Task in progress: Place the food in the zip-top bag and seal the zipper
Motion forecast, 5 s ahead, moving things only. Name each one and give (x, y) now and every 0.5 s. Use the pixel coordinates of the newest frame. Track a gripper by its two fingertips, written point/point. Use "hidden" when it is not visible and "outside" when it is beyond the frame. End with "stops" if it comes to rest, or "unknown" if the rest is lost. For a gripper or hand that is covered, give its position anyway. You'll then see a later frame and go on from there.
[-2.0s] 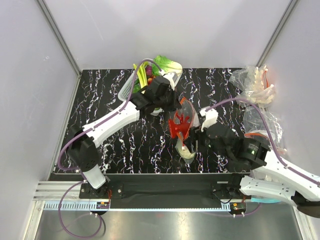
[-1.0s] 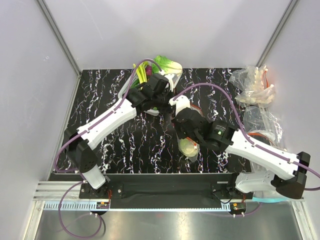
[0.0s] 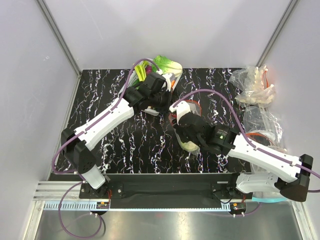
clear zip-top bag with orange zipper: (186, 126) (184, 123) (182, 120) (180, 118) (178, 118) (178, 117) (177, 116) (177, 117) (175, 123) (173, 127) (172, 127)
red toy lobster: (182, 119) (181, 117) (181, 115) (180, 113) (180, 113) (179, 111) (179, 110) (178, 111) (178, 118) (173, 123) (170, 124)
pale green round cabbage: (189, 143) (187, 140) (186, 136) (183, 134) (178, 134) (180, 134) (180, 134) (178, 134) (177, 143) stops
robot's left gripper: (175, 111)/(175, 111) (175, 110)/(175, 110) (175, 113)/(175, 113) (171, 111)/(171, 111) (169, 106)/(169, 106) (168, 105)/(168, 105) (168, 105)/(168, 105) (166, 103)/(166, 103) (166, 101)/(166, 101) (166, 105)/(166, 105) (163, 108)/(163, 108)
robot's right gripper: (178, 130)/(180, 129) (186, 125)/(186, 125) (189, 121)/(189, 121) (192, 119)/(192, 119) (183, 131)/(191, 128) (190, 129)/(199, 126) (191, 129)/(203, 125) (191, 130)/(191, 130) (192, 126)/(192, 126) (190, 129)/(200, 124) (194, 112)/(203, 109)

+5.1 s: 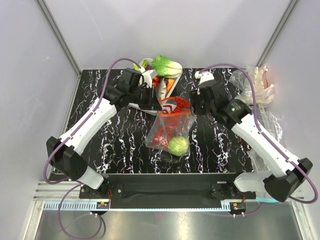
clear zip-top bag with orange zipper: (171, 127) (171, 129) (168, 133) (166, 136) (165, 137) (167, 135) (177, 128) (188, 121) stops
red toy lobster: (170, 124) (170, 126) (166, 129) (165, 131) (163, 131) (164, 130) (175, 123) (190, 115) (188, 118) stops
pale green round cabbage: (178, 145) (178, 147) (178, 149) (177, 151) (177, 151) (178, 150) (184, 145) (192, 139) stops
robot's left gripper: (162, 109)/(162, 109) (163, 115)/(163, 115) (156, 126)/(156, 126) (157, 131)/(157, 131) (155, 133)/(155, 133) (155, 135)/(155, 135) (168, 113)/(168, 113) (174, 109)/(174, 109) (173, 107)/(173, 107) (172, 108)/(172, 108) (166, 104)/(174, 108)
robot's right gripper: (192, 107)/(201, 105) (187, 95)/(195, 93) (182, 113)/(188, 111) (179, 114)/(185, 111) (181, 120)/(185, 116) (179, 120)/(179, 120) (200, 112)/(200, 112) (198, 132)/(198, 132) (198, 120)/(202, 119) (198, 113)/(202, 112) (202, 111)/(202, 111)

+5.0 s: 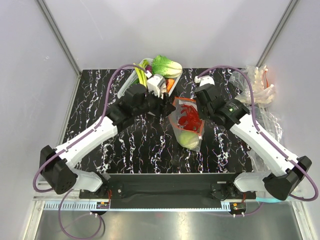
clear zip-top bag with orange zipper: (187, 124) (195, 121) (195, 121) (195, 121) (195, 120) (196, 119) (199, 117) (199, 117) (200, 117) stops
red toy lobster: (190, 119) (197, 119) (196, 120) (195, 121) (194, 121) (196, 119) (199, 115) (200, 115) (202, 115) (204, 115) (206, 114)
pale green round cabbage: (189, 139) (199, 138) (200, 138) (200, 138) (200, 137) (200, 137) (201, 135) stops
green bell pepper: hidden (136, 91) (136, 91) (136, 90) (135, 87) (142, 86) (169, 98) (183, 107) (193, 107) (200, 105) (202, 105)
robot's left gripper: (165, 102)/(175, 107) (120, 85)/(137, 82) (122, 91)/(136, 89) (128, 89)/(140, 88) (130, 89)/(139, 88) (129, 78)/(140, 78) (168, 95)/(176, 99) (177, 102)/(184, 108) (189, 103)/(197, 109) (196, 96)/(203, 101) (201, 96)/(207, 103)
robot's right gripper: (203, 110)/(203, 110) (206, 110)/(206, 110) (204, 108)/(204, 108) (204, 108)/(204, 108) (204, 108)/(204, 108) (208, 104)/(208, 104) (211, 101)/(211, 101) (210, 100)/(210, 100) (209, 102)/(209, 102) (210, 104)/(210, 104) (212, 103)/(212, 103)

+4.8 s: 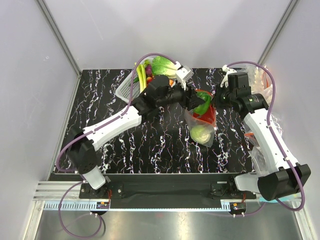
clear zip-top bag with orange zipper: (201, 117) (202, 116) (201, 118) (200, 119) (196, 118) (183, 118) (199, 130) (196, 126) (185, 111) (188, 113) (185, 113)
red toy lobster: (205, 115) (207, 112) (206, 113) (205, 113) (201, 115) (188, 118) (198, 131) (195, 126) (186, 112) stops
pale green round cabbage: (201, 134) (199, 133) (201, 134) (201, 134) (195, 134) (175, 134) (210, 139) (205, 142) (189, 130) (196, 131) (190, 132)
green bell pepper: (202, 103) (202, 107) (199, 114) (195, 119) (189, 118) (172, 117) (192, 134) (191, 129) (181, 114) stops
robot's left gripper: (199, 94)/(205, 101) (199, 100)/(206, 107) (187, 112)/(198, 120) (178, 99)/(192, 106) (187, 106)/(187, 106) (183, 101)/(185, 102) (165, 118)/(178, 127) (164, 138)/(174, 149) (171, 139)/(182, 150) (174, 127)/(185, 135) (180, 124)/(190, 133)
robot's right gripper: (211, 103)/(211, 103) (214, 103)/(214, 103) (212, 104)/(212, 104) (212, 104)/(212, 104) (211, 106)/(211, 106) (199, 111)/(199, 111) (201, 120)/(201, 120) (204, 112)/(204, 112) (194, 101)/(194, 101) (195, 100)/(195, 100) (197, 103)/(197, 103)

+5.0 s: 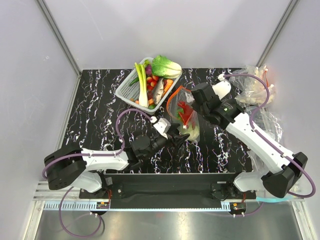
clear zip-top bag with orange zipper: (185, 113) (192, 115) (186, 124) (178, 134) (174, 138) (175, 138) (175, 134) (173, 134) (172, 131) (169, 128) (169, 130)
red toy lobster: (186, 113) (191, 114) (185, 121) (178, 131) (173, 137) (173, 137) (173, 138) (171, 135) (170, 130) stops
pale green round cabbage: (190, 131) (197, 134) (182, 143) (173, 148) (172, 151) (171, 151) (173, 151) (171, 149) (165, 143) (160, 140) (159, 141)
green bell pepper: (180, 115) (189, 120) (181, 131) (174, 137) (170, 140) (170, 137) hidden hidden (162, 133) (160, 133) (159, 135)
robot's left gripper: (180, 124)/(189, 133) (187, 123)/(188, 124) (175, 128)/(176, 128) (167, 137)/(168, 138) (163, 139)/(163, 140) (163, 139)/(163, 139) (160, 136)/(161, 137) (157, 130)/(157, 131) (158, 121)/(158, 121) (154, 118)/(155, 119) (157, 121)/(158, 123)
robot's right gripper: (196, 103)/(196, 103) (199, 105)/(199, 105) (192, 103)/(207, 105) (172, 113)/(179, 109) (166, 132)/(174, 128) (164, 123)/(170, 119) (161, 133)/(162, 132) (164, 138)/(169, 135) (170, 112)/(184, 104) (170, 119)/(181, 104) (165, 128)/(168, 108)

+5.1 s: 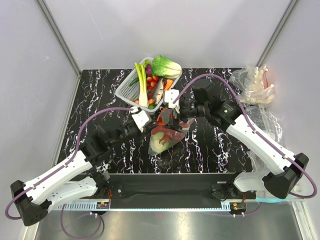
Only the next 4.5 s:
clear zip-top bag with orange zipper: (169, 130) (170, 133) (169, 133) (168, 134) (168, 133) (169, 134) (171, 134) (170, 137) (171, 139) (171, 140)
red toy lobster: (169, 131) (169, 133) (167, 132) (165, 133) (166, 133) (166, 134) (168, 135) (168, 138) (168, 140) (167, 141)
pale green round cabbage: (159, 142) (160, 144) (159, 143) (155, 141) (154, 141) (154, 141) (154, 140) (154, 144) stops
green bell pepper: (159, 136) (159, 137) (158, 138) (157, 138) (157, 137) (157, 137) (157, 137) (158, 140) (158, 143) (158, 143)
robot's left gripper: (158, 122)/(158, 124) (158, 125)/(158, 126) (157, 126)/(158, 127) (147, 120)/(153, 128) (147, 123)/(154, 130) (150, 122)/(154, 127) (156, 124)/(156, 124) (157, 127)/(157, 127) (159, 132)/(159, 132) (159, 132)/(159, 132)
robot's right gripper: (163, 126)/(164, 106) (163, 128)/(161, 110) (159, 123)/(158, 119) (161, 124)/(161, 124) (161, 122)/(161, 122) (162, 123)/(162, 123) (164, 123)/(164, 123) (164, 129)/(165, 119) (161, 134)/(160, 124) (159, 130)/(159, 130)

